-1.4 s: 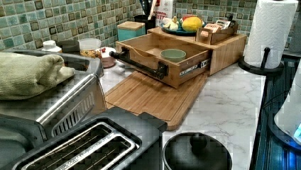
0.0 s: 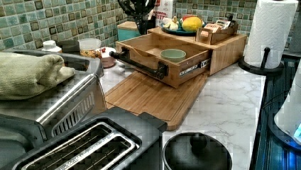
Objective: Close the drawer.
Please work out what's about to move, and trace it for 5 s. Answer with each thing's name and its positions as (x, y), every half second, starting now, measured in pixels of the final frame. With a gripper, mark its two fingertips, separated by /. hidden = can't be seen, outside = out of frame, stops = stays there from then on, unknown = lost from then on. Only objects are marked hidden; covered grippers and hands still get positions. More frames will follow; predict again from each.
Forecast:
wooden drawer with black handle: (163, 59) (163, 59) (163, 59) (163, 59) (163, 59) (163, 59) (163, 59) (165, 58) (169, 56) (174, 53) (182, 50)
small green bowl: (173, 56) (173, 56) (173, 56) (173, 56) (173, 56) (173, 56) (173, 56) (175, 56) (179, 54) (183, 53) hidden
black robot gripper: (144, 35)/(142, 33) (134, 44)/(131, 43) (124, 54)/(121, 52) (122, 69)/(120, 68) (127, 82)/(124, 80) (127, 77)/(125, 76) (126, 72)/(124, 71) (130, 68)/(128, 66) (136, 65)/(134, 64) (143, 63)/(140, 61) (153, 60)/(150, 58)

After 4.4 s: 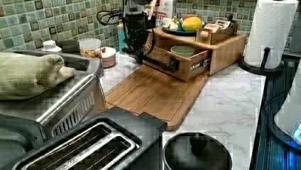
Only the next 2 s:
wooden drawer with black handle: (173, 54) (181, 51) (188, 48) (191, 46) (191, 46)
black robot gripper: (141, 63)/(138, 62) (151, 60)/(148, 59) (160, 57)/(158, 55) (164, 55)/(162, 54) (164, 55)/(162, 54)

